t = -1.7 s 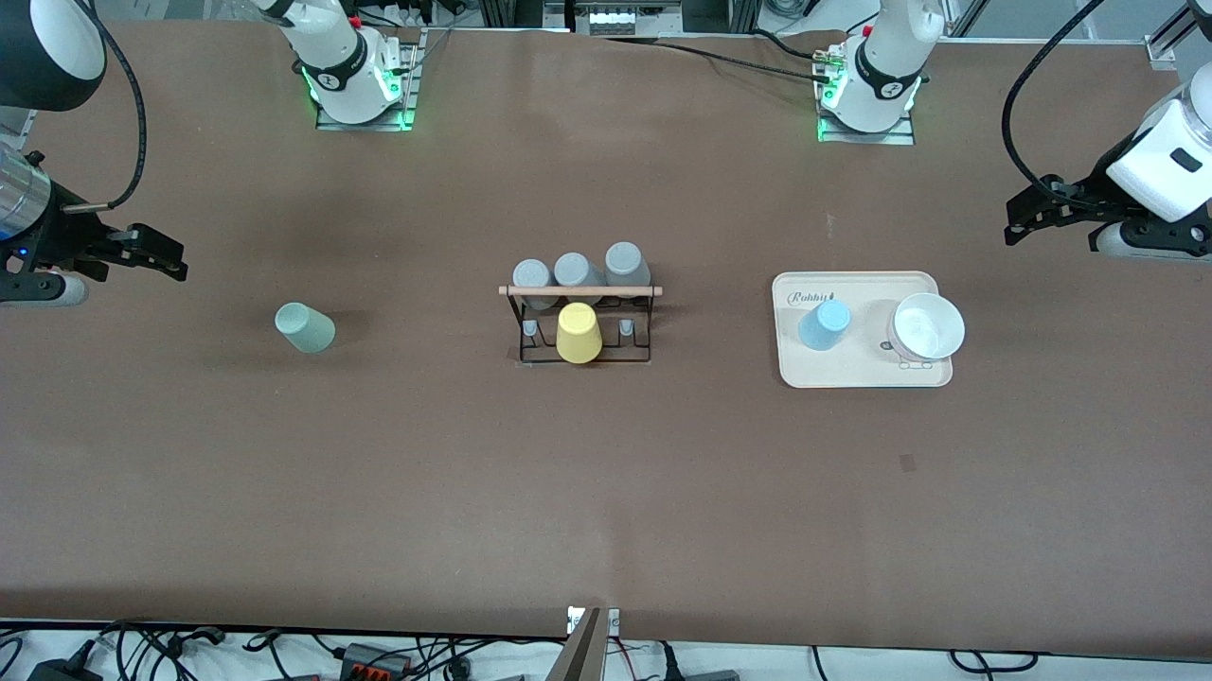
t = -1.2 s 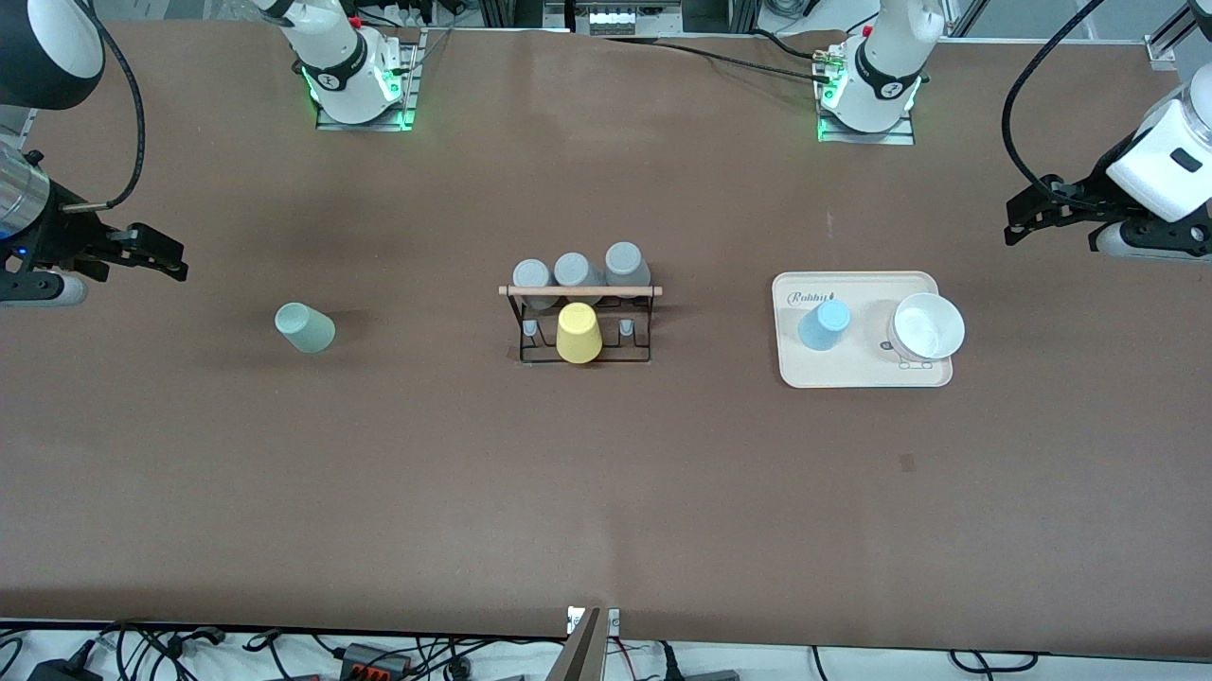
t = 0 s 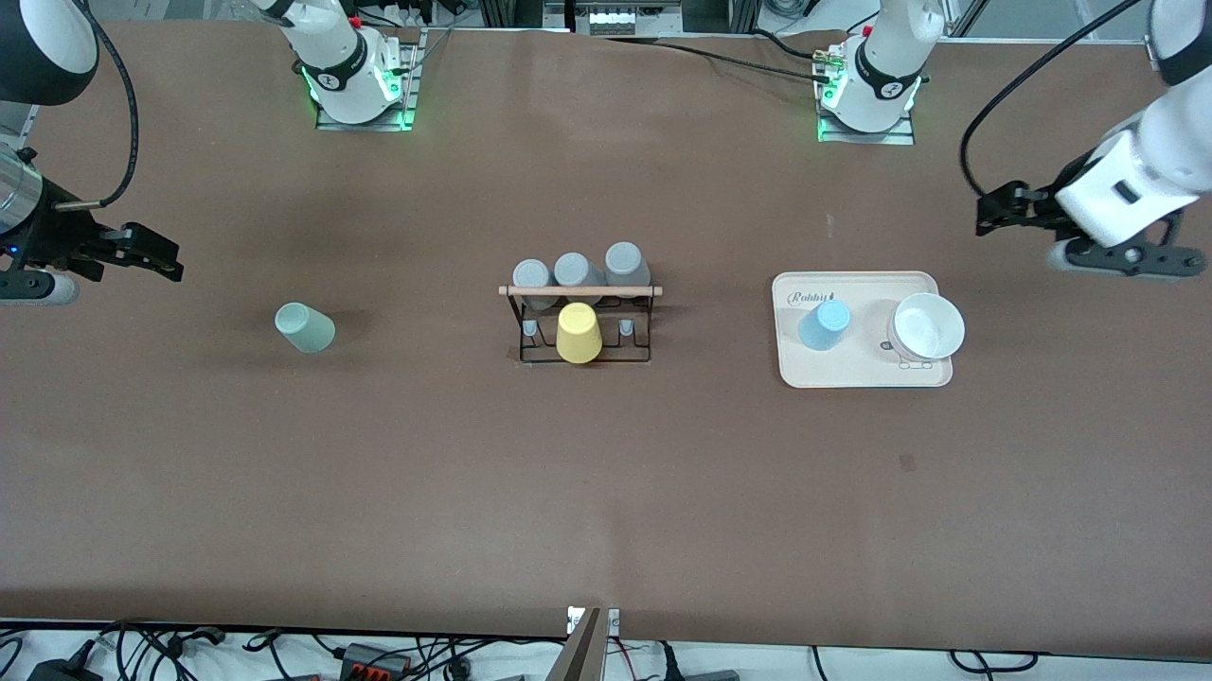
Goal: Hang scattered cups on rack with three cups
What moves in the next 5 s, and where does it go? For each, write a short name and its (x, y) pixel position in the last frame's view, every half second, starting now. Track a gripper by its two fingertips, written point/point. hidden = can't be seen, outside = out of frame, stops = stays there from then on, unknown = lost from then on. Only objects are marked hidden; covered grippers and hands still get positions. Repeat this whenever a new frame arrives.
robot's left gripper: (980, 229)/(1054, 236) (850, 285)/(911, 291) (825, 309)/(879, 312) (815, 317)/(868, 322) (803, 322)/(853, 326) (811, 325)/(846, 330) (821, 333)/(859, 337) (792, 339)/(836, 345) (698, 357)/(742, 359) (639, 342)/(681, 340) (618, 328)/(659, 327)

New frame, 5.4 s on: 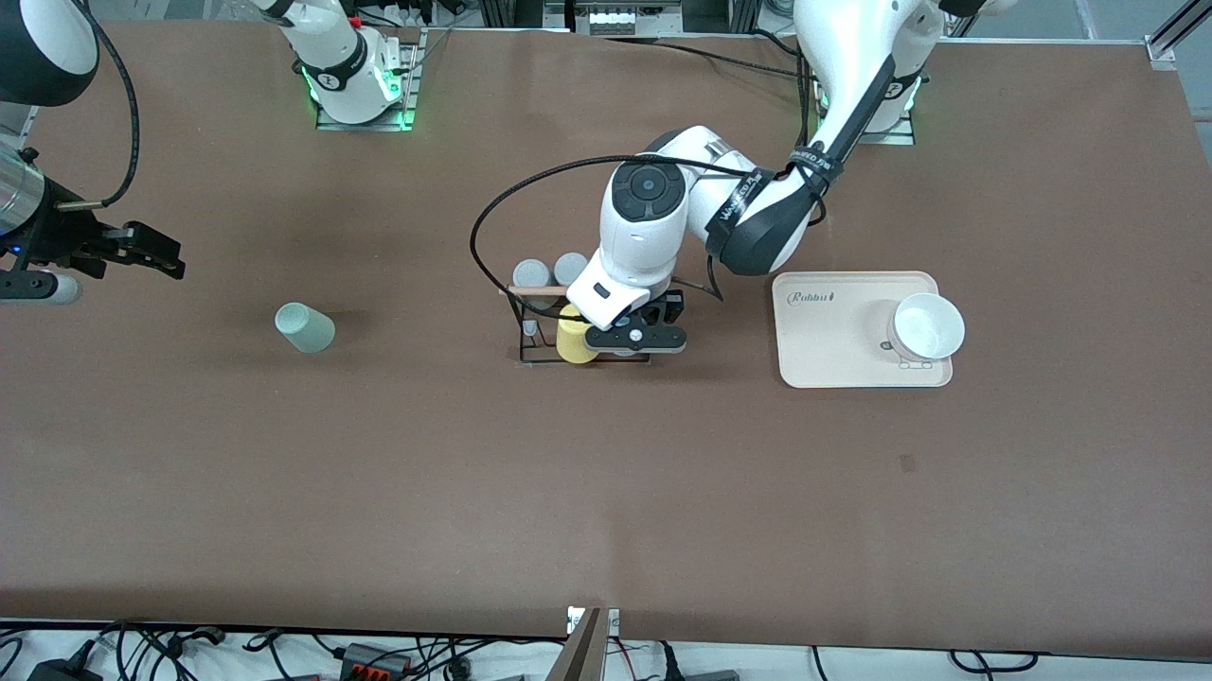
mint green cup: (305, 327) (305, 327) (305, 327) (305, 327) (305, 327) (305, 327) (305, 327) (304, 328) (297, 331) (293, 334) (340, 326)
robot's left gripper: (605, 326)/(646, 326) (609, 331)/(649, 331) (607, 340)/(645, 341) (599, 339)/(653, 340) (622, 342)/(682, 341) (750, 314)/(819, 309) (899, 272)/(973, 272) (1003, 251)/(1084, 260) (993, 246)/(1069, 256) stops
robot's right gripper: (106, 272)/(178, 273) (110, 274)/(182, 275) (118, 278)/(188, 279) (137, 287)/(205, 287) (205, 316)/(263, 314) (245, 318)/(298, 311) (258, 320)/(308, 311) (260, 319)/(309, 312) (270, 320)/(303, 315) (264, 325)/(298, 319) (311, 312)/(347, 308)

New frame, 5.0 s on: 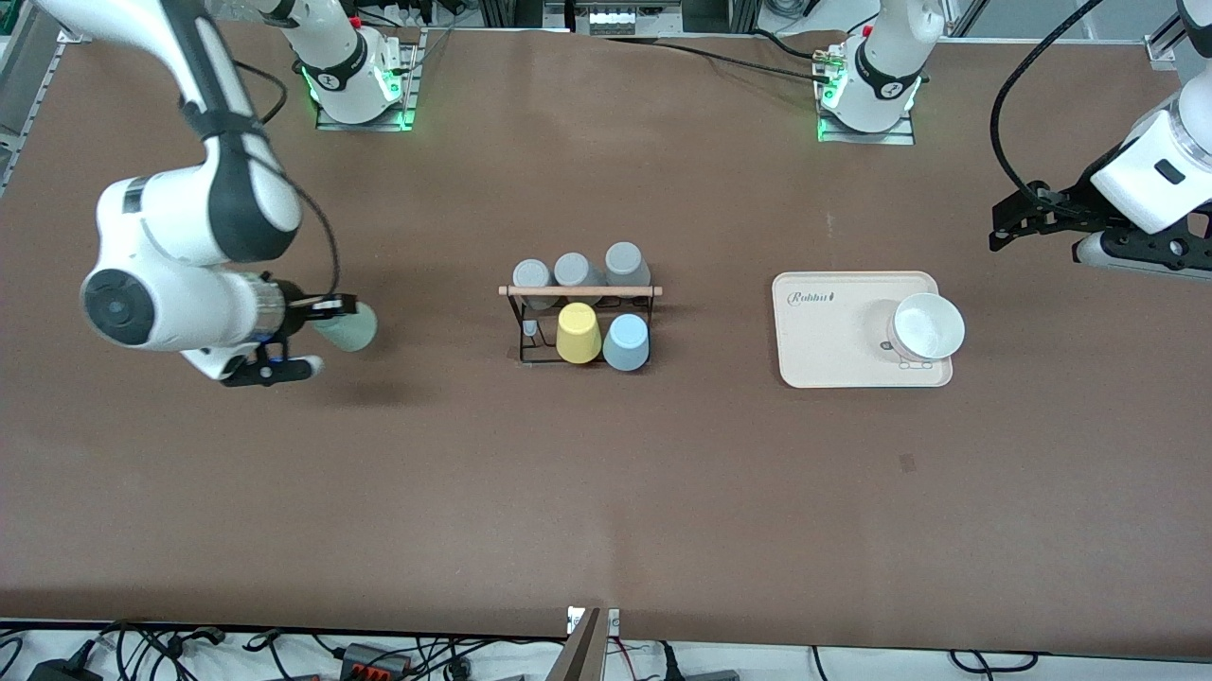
mint green cup: (345, 325) (463, 288) (501, 305) (520, 322) (531, 330) stops
robot's right gripper: (319, 309)/(356, 306) (437, 264)/(478, 266) (476, 282)/(517, 286) (498, 300)/(537, 304) (507, 305)/(545, 309) (502, 309)/(540, 313) (507, 315)/(544, 320) (517, 321)/(553, 325) (495, 329)/(551, 337) (433, 347)/(490, 361) (348, 375)/(402, 392)

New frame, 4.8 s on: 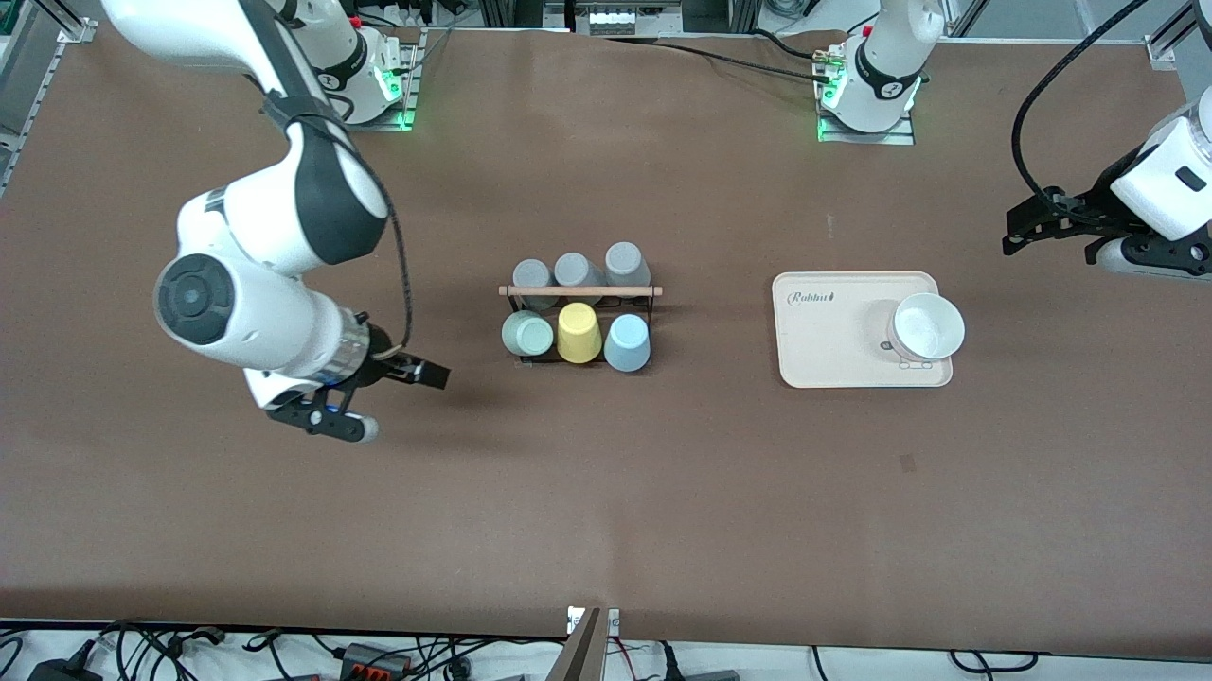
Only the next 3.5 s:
robot's right gripper: (383, 366)/(439, 381) (324, 379)/(377, 399) (289, 380)/(341, 402) (196, 346)/(249, 369) (166, 291)/(223, 317) (161, 290)/(222, 313) (171, 287)/(238, 303) (168, 278)/(236, 291)

